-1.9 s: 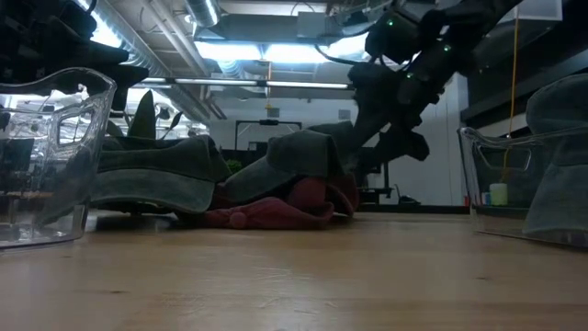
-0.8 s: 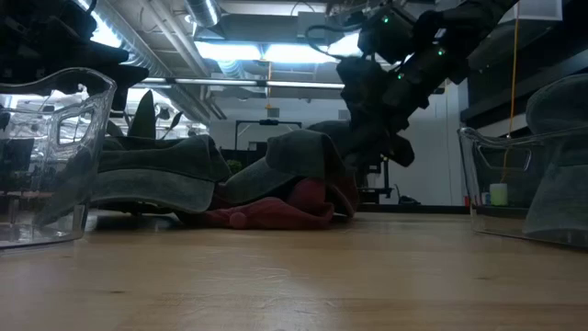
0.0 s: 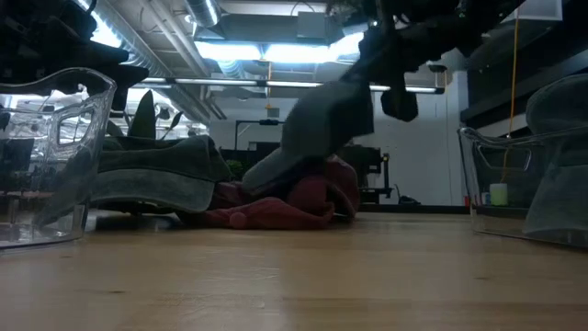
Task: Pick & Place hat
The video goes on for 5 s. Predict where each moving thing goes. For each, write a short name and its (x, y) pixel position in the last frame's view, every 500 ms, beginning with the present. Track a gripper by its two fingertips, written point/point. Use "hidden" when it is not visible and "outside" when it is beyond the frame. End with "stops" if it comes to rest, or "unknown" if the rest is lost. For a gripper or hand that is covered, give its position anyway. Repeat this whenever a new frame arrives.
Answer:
gray baseball cap: (314, 132) (323, 85) (382, 54) (473, 34) (539, 54) (555, 55) (558, 87) (560, 112) (563, 122) (560, 124) (559, 129)
robot's right gripper: (338, 81)/(338, 81) (335, 28)/(335, 28) outside outside outside outside outside outside outside outside outside/(574, 89)

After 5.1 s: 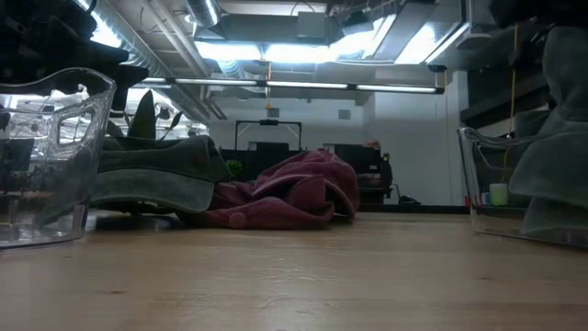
robot's right gripper: outside/(576, 92) outside/(578, 89) (555, 41)/(530, 64) (497, 43)/(486, 61) (429, 24)/(427, 42) (371, 49)/(370, 58) (306, 93)/(315, 102) (292, 114)/(305, 122) (308, 126)/(321, 134) (312, 127)/(325, 137) (319, 133)/(332, 143)

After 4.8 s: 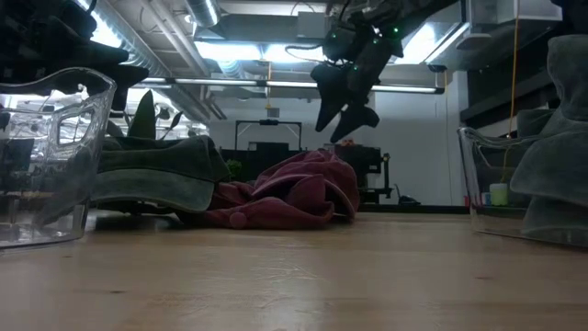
red baseball cap: (308, 184) (308, 184) (308, 185) (308, 185) (314, 163) (317, 137) (320, 112) (308, 86) (289, 75) (270, 63) (255, 55)
robot's left gripper: (147, 73)/(129, 59) (147, 73)/(129, 59) (147, 73)/(129, 59) (147, 73)/(129, 59) (147, 73)/(129, 59) (141, 67)/(120, 51) (152, 68)/(137, 53) (144, 18)/outside (150, 3)/outside outside outside
robot's right gripper: (315, 129)/(328, 139) (316, 141)/(329, 152) (306, 155)/(316, 164) (316, 161)/(318, 163) (317, 127)/(319, 129) (319, 90)/(321, 92) (326, 61)/(327, 64) (313, 25)/(314, 29) outside outside outside

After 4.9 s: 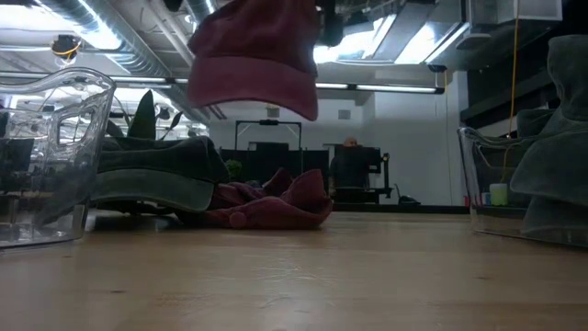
red baseball cap: (254, 54) (255, 56) (254, 56) (251, 54) (249, 52) (232, 50) (186, 32) (148, 6) (61, 9) (8, 10) (11, 21)
robot's right gripper: outside outside outside outside outside outside (276, 13)/(284, 47) (296, 63)/(308, 84) (317, 92)/(330, 104) (322, 97)/(335, 107) (316, 94)/(330, 105)

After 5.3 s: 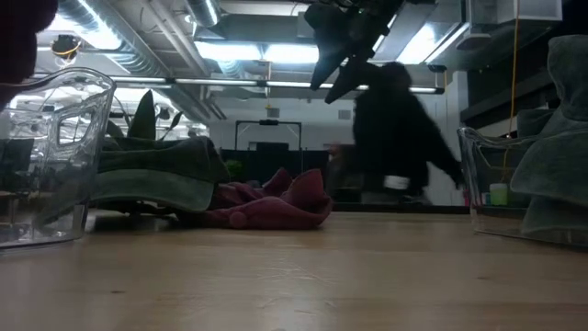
red baseball cap: (18, 41) (25, 100) (22, 118) (21, 126) stops
robot's left gripper: outside outside outside outside outside outside (248, 50)/(258, 33) (245, 99)/(256, 90) (235, 78)/(245, 65) (233, 72)/(244, 58) (233, 72)/(244, 58)
robot's right gripper: (311, 90)/(324, 101) (311, 89)/(323, 101) (311, 89)/(324, 101) (313, 90)/(324, 101) (316, 92)/(324, 102) (328, 106)/(330, 112) (329, 131)/(325, 132) (302, 163)/(297, 156) (298, 177)/(295, 172) (305, 179)/(303, 176) (303, 189)/(296, 182)

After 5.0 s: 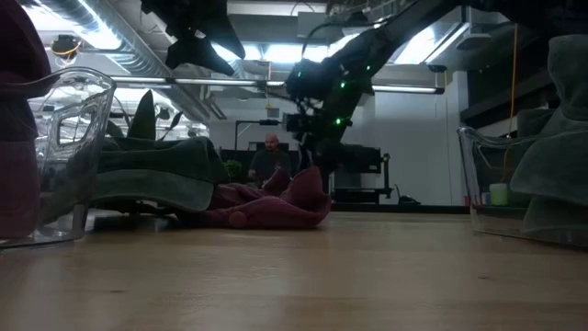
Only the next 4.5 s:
red baseball cap: (265, 194) (273, 190) (292, 157) (293, 91) (284, 60) (276, 28) (268, 38) (261, 47) (225, 43) (225, 19)
robot's left gripper: (233, 72)/(244, 58) (233, 72)/(244, 58) (231, 52)/(237, 36) (237, 2)/outside outside outside outside outside outside outside
robot's right gripper: (303, 189)/(296, 182) (300, 194)/(300, 193) (312, 152)/(313, 153) (322, 57)/(322, 58) (331, 9)/(330, 11) outside outside (310, 28)/(309, 35) (345, 75)/(344, 88) (352, 91)/(355, 96)

